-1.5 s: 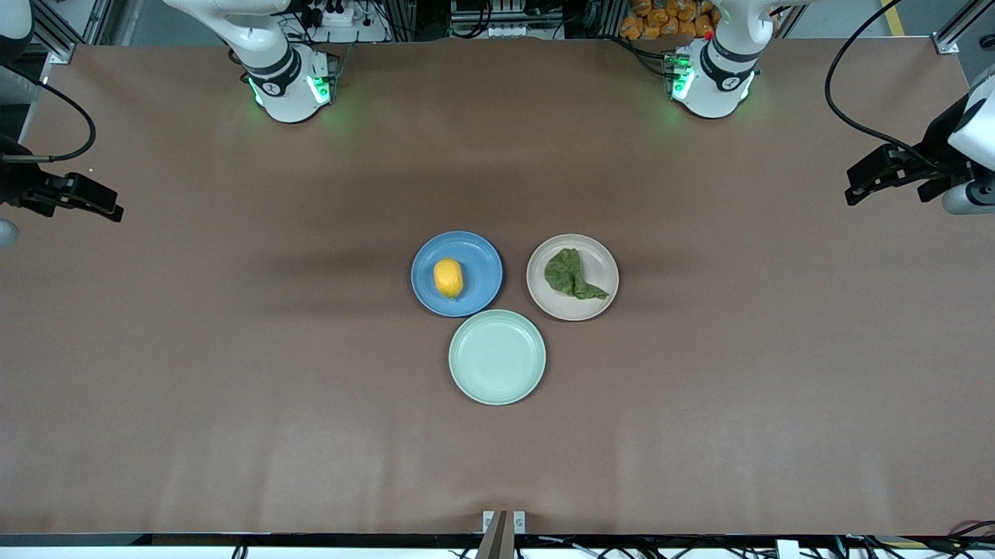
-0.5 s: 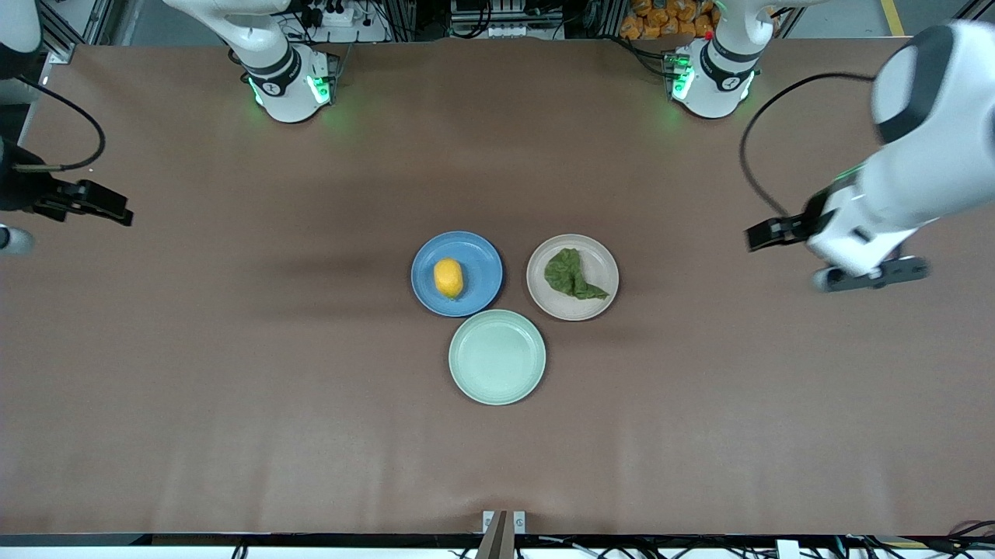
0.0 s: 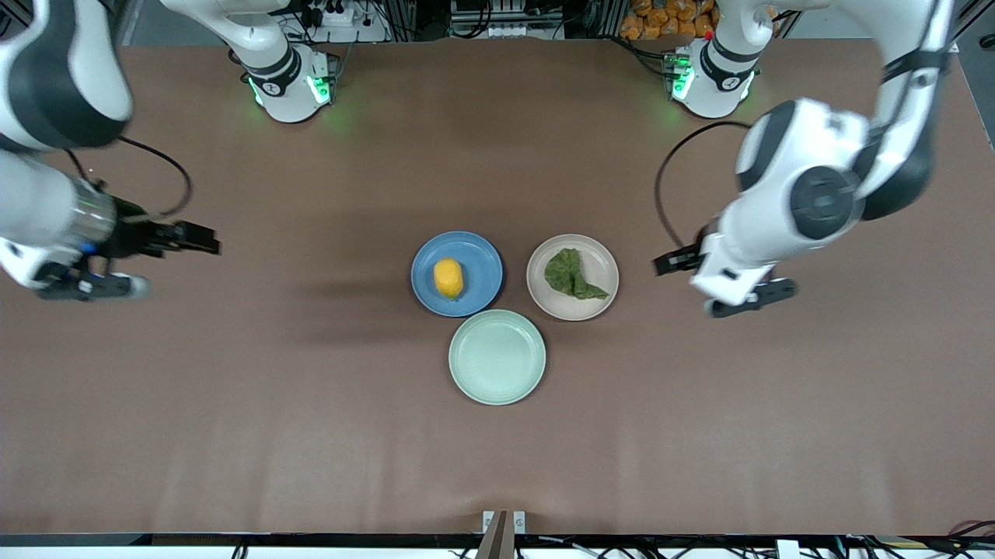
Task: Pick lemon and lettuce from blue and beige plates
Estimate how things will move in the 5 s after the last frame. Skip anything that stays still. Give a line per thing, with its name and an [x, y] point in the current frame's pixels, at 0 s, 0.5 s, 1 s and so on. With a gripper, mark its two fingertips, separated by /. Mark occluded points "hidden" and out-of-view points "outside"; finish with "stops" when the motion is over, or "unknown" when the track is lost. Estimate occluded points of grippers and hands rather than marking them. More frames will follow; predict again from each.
yellow lemon: [448, 278] [448, 278] [448, 278] [448, 278] [448, 278] [448, 278] [435, 280] [382, 287] [329, 294] [287, 303] [257, 313]
green lettuce leaf: [572, 275] [572, 275] [572, 275] [572, 275] [572, 275] [591, 277] [638, 284] [674, 297] [710, 310] [729, 317] [729, 317]
robot's left gripper: [666, 268]/[715, 254] [606, 283]/[647, 269] [571, 287]/[609, 271] [565, 288]/[597, 274] [574, 283]/[584, 279] [583, 286]/[584, 285] [665, 295]/[666, 294] [757, 310]/[758, 310] [750, 319]/[771, 315] [783, 312]/[832, 303] [819, 274]/[876, 265]
robot's right gripper: [163, 250]/[215, 247] [283, 271]/[333, 273] [372, 279]/[418, 281] [412, 281]/[454, 284] [423, 285]/[463, 288] [435, 280]/[470, 283] [438, 285]/[462, 287] [415, 292]/[440, 294] [337, 300]/[365, 299] [262, 311]/[291, 308] [249, 319]/[276, 318]

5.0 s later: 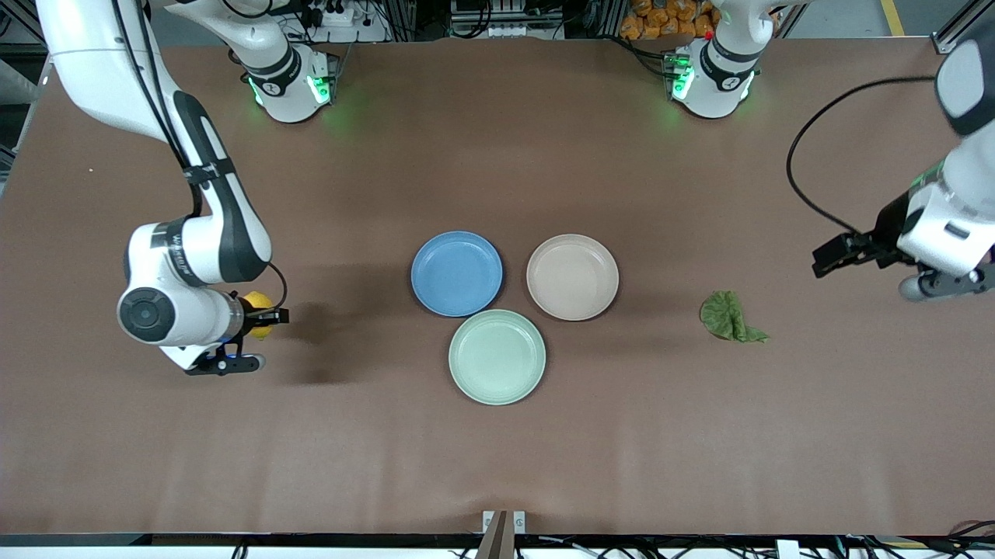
robot's left gripper: [819, 273]/[877, 264] [831, 245]/[893, 236] [829, 245]/[891, 236] [834, 245]/[895, 236] [835, 245]/[897, 236] [837, 239]/[899, 230] [839, 225]/[901, 215] stops
robot's right gripper: [249, 319]/[277, 318] [253, 326]/[279, 325] [256, 326]/[281, 325] [254, 326]/[283, 325] [231, 320]/[273, 320] [216, 311]/[263, 309] [190, 298]/[242, 295] [160, 276]/[217, 273] [129, 237]/[190, 233] [111, 216]/[174, 213] [55, 210]/[123, 210]

